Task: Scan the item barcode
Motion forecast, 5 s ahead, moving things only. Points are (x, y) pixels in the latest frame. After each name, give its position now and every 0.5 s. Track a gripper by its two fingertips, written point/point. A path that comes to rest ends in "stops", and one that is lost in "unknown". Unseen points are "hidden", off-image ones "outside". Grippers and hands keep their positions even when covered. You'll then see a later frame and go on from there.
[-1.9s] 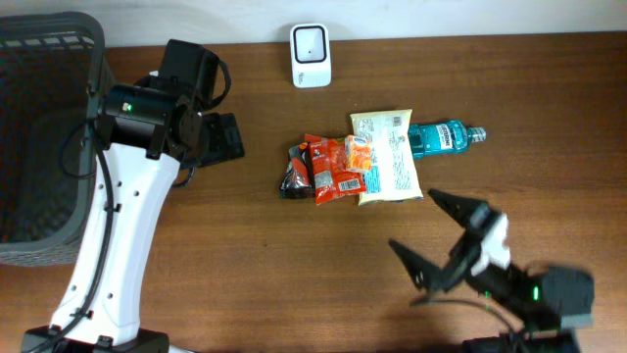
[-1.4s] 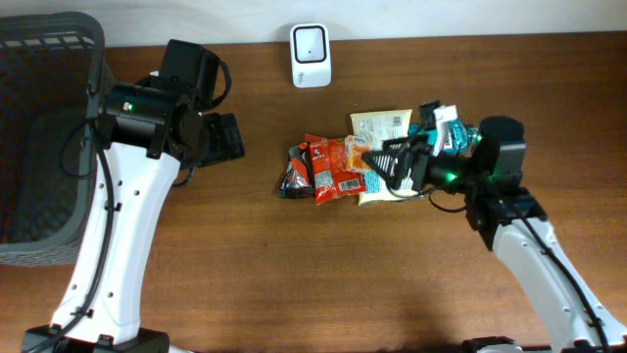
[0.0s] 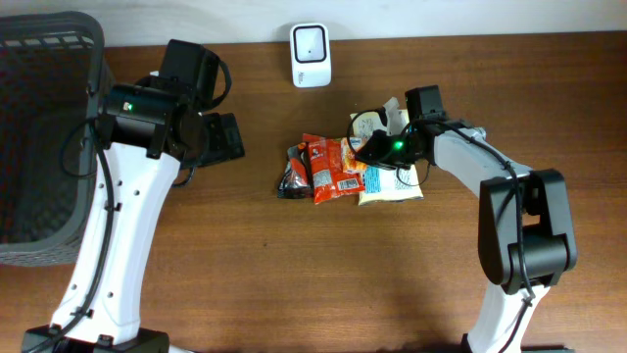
small orange packet: (355, 155) (341, 143) (335, 127) (341, 104) (336, 72) (330, 40) hidden hidden hidden (623, 161) (623, 161)
robot's right gripper: (359, 158)/(359, 158) (339, 142)/(339, 142) (339, 140)/(339, 140) (346, 109)/(347, 109) (325, 35)/(326, 35) (314, 48)/(314, 48) (441, 32)/(441, 32) outside outside (474, 67)/(500, 100) (428, 108)/(455, 141)

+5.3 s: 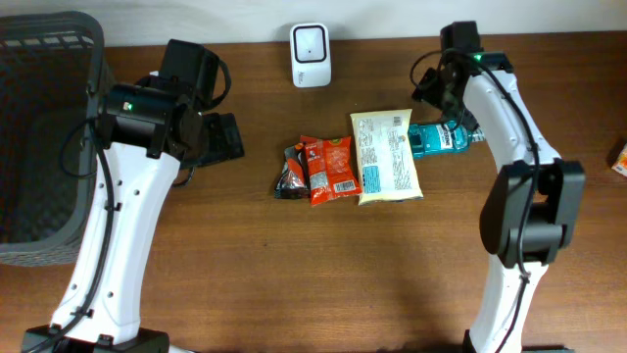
teal mouthwash bottle: (444, 138) (444, 138) (444, 139) (447, 145) (449, 150) (450, 154) (449, 155) (449, 148) (347, 70) (315, 46) (484, 61)
robot's right gripper: (425, 96)/(463, 117) (403, 67)/(452, 60) (431, 67)/(481, 63) (430, 104)/(449, 135) (432, 137)/(448, 166) (427, 149)/(450, 176) (438, 150)/(455, 169) (436, 148)/(457, 162) (341, 59)/(366, 61) (302, 50)/(325, 49) (460, 28)/(481, 41)

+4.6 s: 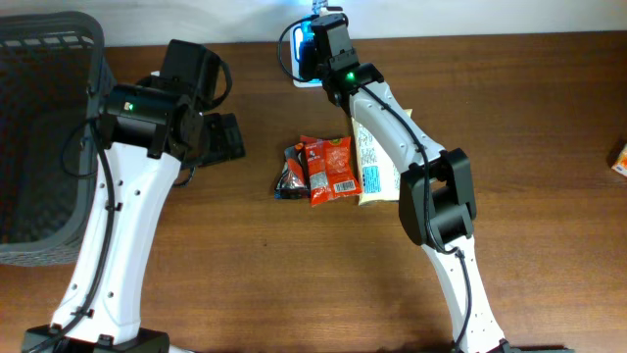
teal mouthwash bottle: (313, 45) (526, 65) (596, 139) (611, 145) (611, 139) stops
large pale yellow bag: (386, 157) (386, 157) (386, 157) (386, 157) (385, 157) (385, 157) (399, 151) (425, 149) (487, 161) (489, 162) (460, 127)
robot's right gripper: (303, 49)/(326, 49) (521, 53)/(540, 71) (591, 122)/(604, 141) (603, 132)/(625, 166) (492, 86)/(519, 111) (385, 161)/(394, 162) (414, 137)/(437, 136) (447, 132)/(447, 132) (443, 123)/(491, 129) (477, 165)/(488, 172) (452, 133)/(452, 133)

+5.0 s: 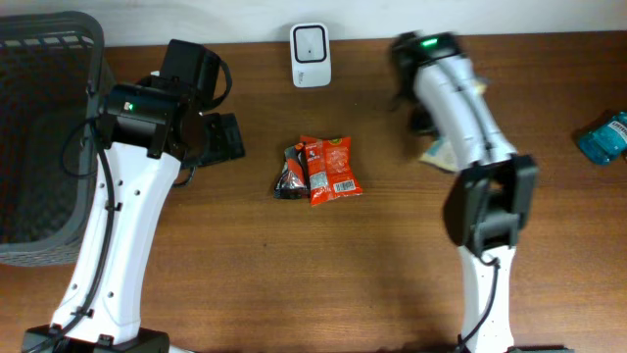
large pale yellow bag: (460, 127) (395, 170) (396, 170) (404, 167) (429, 153) (438, 156) (448, 171) (429, 178) (416, 180) stops
robot's right gripper: (452, 133)/(452, 133) (352, 182)/(380, 171) (355, 215)/(386, 187) (372, 199)/(385, 188) (399, 115)/(399, 115) (456, 140)/(456, 140) (514, 146)/(522, 149) (410, 167)/(413, 168) (378, 182)/(384, 183) (419, 174)/(432, 175) (403, 157)/(442, 158)

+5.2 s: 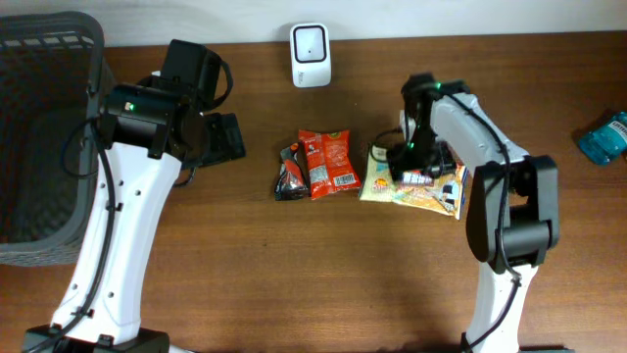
large pale yellow bag: (412, 182) (412, 183) (409, 174) (376, 163) (358, 147) (356, 125) (355, 103) (374, 96) (397, 91) (420, 87) (367, 63)
robot's right gripper: (396, 183)/(431, 177) (400, 169)/(432, 156) (428, 179)/(430, 178) (368, 177)/(368, 177) (344, 162)/(344, 162) (330, 55)/(330, 55) (351, 96)/(351, 96) (416, 117)/(454, 123) (440, 116)/(479, 113) (439, 117)/(440, 117) (311, 51)/(311, 51)

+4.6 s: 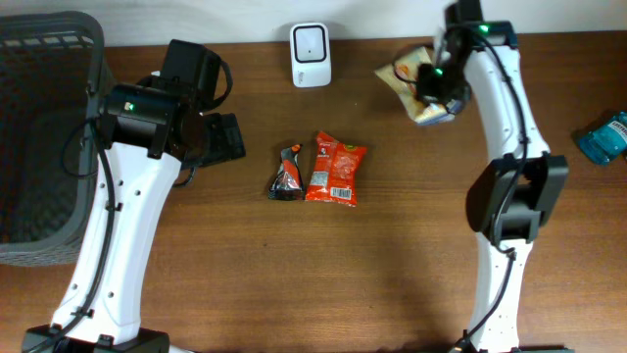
large pale yellow bag: (423, 86) (358, 60) (321, 47) (441, 41) (619, 178) (610, 186) stops
robot's right gripper: (423, 99)/(424, 100) (309, 54)/(310, 55) (326, 70)/(326, 70) (458, 52)/(458, 52) (625, 164)/outside (588, 79)/(625, 120) (357, 153)/(402, 159) (324, 165)/(368, 170) (321, 142)/(364, 147) (328, 159)/(370, 164) (331, 163)/(355, 167)

